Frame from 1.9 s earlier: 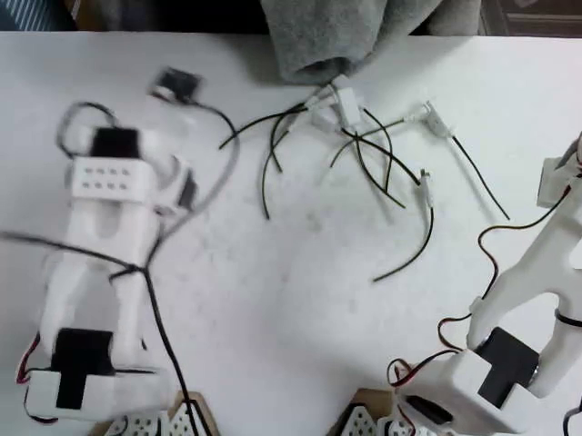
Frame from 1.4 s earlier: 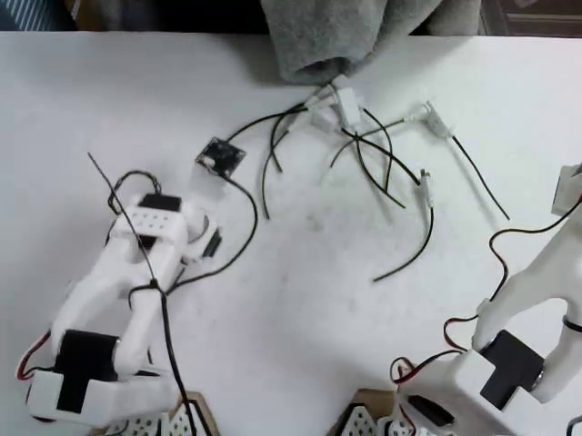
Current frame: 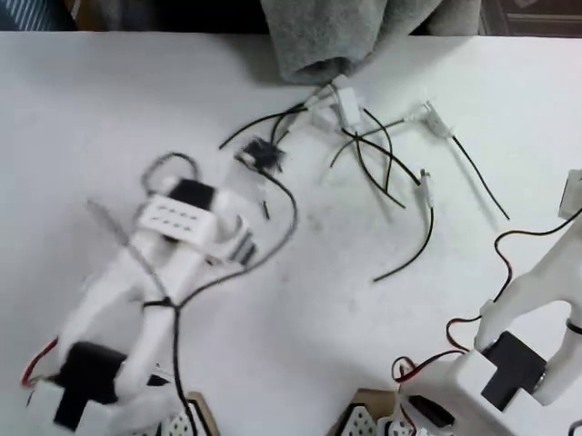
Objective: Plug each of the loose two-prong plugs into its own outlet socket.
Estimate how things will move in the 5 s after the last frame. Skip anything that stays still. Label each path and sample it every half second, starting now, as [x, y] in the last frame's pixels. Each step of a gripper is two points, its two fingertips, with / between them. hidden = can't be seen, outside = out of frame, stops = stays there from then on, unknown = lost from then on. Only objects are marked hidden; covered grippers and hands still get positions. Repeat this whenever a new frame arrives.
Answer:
white two-prong plug with black cord: [416, 223] [416, 223] [416, 223] [416, 223] [416, 223] [416, 223] [416, 223] [416, 223] [421, 219] [425, 218] [429, 218]
white outlet socket with black cord: [199, 285] [186, 290] [190, 290] [197, 293] stops
left gripper: [225, 245]/[247, 261] [198, 243]/[222, 259] [203, 244]/[235, 264] [211, 227]/[242, 245] [127, 227]/[161, 223] [113, 229]/[146, 220] stops
right gripper: outside outside outside [551, 204]/[572, 213] [430, 188]/[456, 192] [404, 190]/[431, 192] [406, 189]/[434, 191] [409, 188]/[436, 190] [418, 184]/[441, 188] [422, 184]/[442, 187] [426, 184]/[442, 187]

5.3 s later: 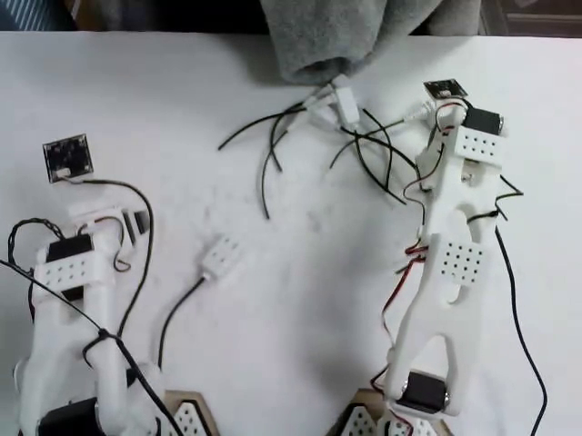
white two-prong plug with black cord: [431, 217] [432, 199] [391, 232] [358, 257] [354, 248] [351, 239] [343, 228] [313, 245] [283, 264] [279, 279] [296, 302]
left gripper: [115, 229]/[148, 220] [115, 229]/[148, 220] [115, 229]/[148, 220] [122, 225]/[156, 217] [157, 203]/[194, 201] [193, 182]/[232, 186] [226, 158]/[269, 167] [231, 156]/[282, 173] [235, 156]/[294, 182] [246, 172]/[302, 198] [251, 175]/[306, 202]
right gripper: [428, 183]/[443, 186] [430, 160]/[446, 163] [383, 174]/[400, 173] [347, 186]/[365, 181] [352, 187]/[371, 183] [357, 189]/[376, 184] [351, 186]/[371, 181] [314, 201]/[332, 192] [276, 218]/[294, 205] [271, 235]/[290, 219] [271, 250]/[290, 233]

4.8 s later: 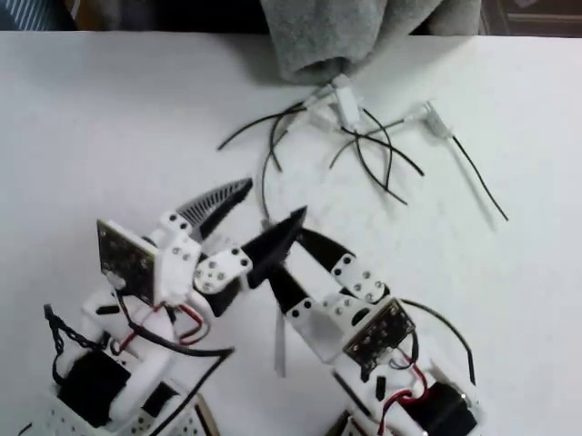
white two-prong plug with black cord: [277, 287] [304, 305] [317, 310] [326, 314] [324, 316] [315, 338] [306, 356] stops
left gripper: [252, 180]/[306, 207] [250, 174]/[304, 201] [248, 173]/[302, 198] [246, 171]/[301, 197] [238, 169]/[292, 192] [185, 155]/[240, 166] [144, 145]/[199, 146] [187, 168]/[233, 171] [259, 240]/[296, 252] [278, 286]/[310, 302] [286, 299]/[317, 316]
right gripper: [268, 243]/[287, 227] [273, 251]/[292, 235] [278, 254]/[295, 239] [282, 257]/[297, 242] [288, 255]/[302, 241] [311, 226]/[322, 218] [339, 200]/[348, 196] [394, 194]/[404, 192] [440, 213]/[451, 211] [486, 224]/[496, 224] [507, 228]/[516, 229]

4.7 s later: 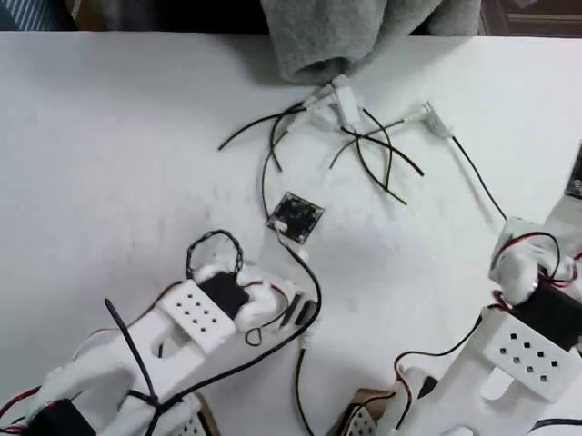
white two-prong plug with black cord: [306, 356] [306, 356] [306, 356] [306, 356] [306, 356] [305, 356] [304, 355] [275, 346] [214, 334] [145, 332] hidden
left gripper: [283, 298]/[314, 315] [288, 300]/[319, 317] [296, 306]/[328, 324] [302, 317]/[332, 334] [301, 321]/[328, 337] [303, 322]/[324, 333] [302, 322]/[318, 331] [270, 311]/[286, 321] [209, 296]/[225, 307] [125, 299]/[140, 309] [79, 316]/[91, 326]
right gripper: [508, 231]/[517, 232] [506, 226]/[515, 227] [505, 223]/[514, 224] [505, 223]/[514, 224] [505, 223]/[514, 224] [505, 223]/[514, 224] [502, 222]/[511, 223] [499, 221]/[508, 222] [496, 222]/[505, 223] [491, 224]/[500, 225] [478, 224]/[487, 225]

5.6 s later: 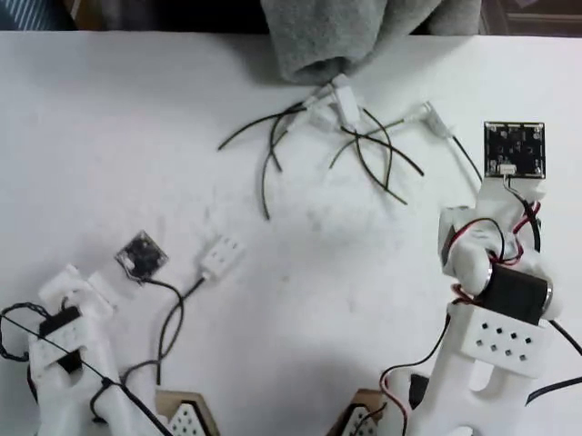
white two-prong plug with black cord: hidden hidden [81, 342] [88, 351] [92, 354] [93, 351] [87, 337] [84, 329] [83, 324] hidden hidden
left gripper: [77, 318]/[90, 328] [86, 299]/[97, 313] [93, 289]/[102, 304] [113, 304]/[121, 320] [120, 309]/[132, 327] [115, 306]/[127, 322] [97, 295]/[113, 304] [84, 289]/[100, 297] [79, 287]/[97, 294] [88, 280]/[105, 289] [93, 278]/[109, 287]

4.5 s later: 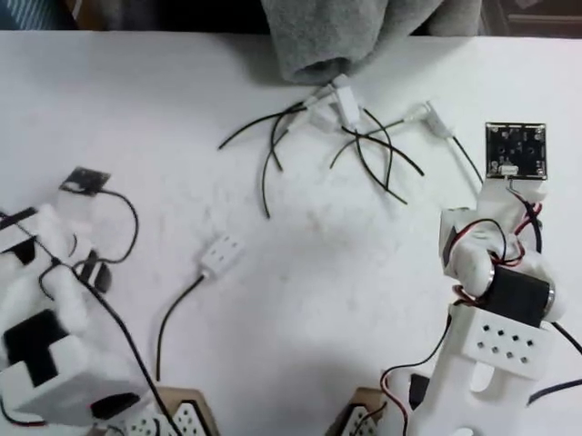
white two-prong plug with black cord: hidden hidden hidden hidden hidden [236, 227] [249, 223] [261, 218] [269, 215] [261, 221] [253, 227]
left gripper: [89, 280]/[105, 289] [93, 278]/[110, 287] [97, 273]/[114, 281] [114, 247]/[132, 252] [167, 209]/[186, 215] [220, 172]/[241, 179] [228, 176]/[250, 184] [236, 180]/[260, 190] [241, 183]/[266, 194] [239, 181]/[261, 193] [236, 180]/[256, 192]
right gripper: [454, 222]/[463, 222] [454, 222]/[463, 222] [454, 222]/[463, 222] [451, 222]/[460, 222] [438, 224]/[447, 224] [426, 226]/[435, 226] [350, 241]/[360, 234] [274, 257]/[285, 242] [216, 262]/[226, 242] [226, 227]/[236, 212] [237, 193]/[245, 182]

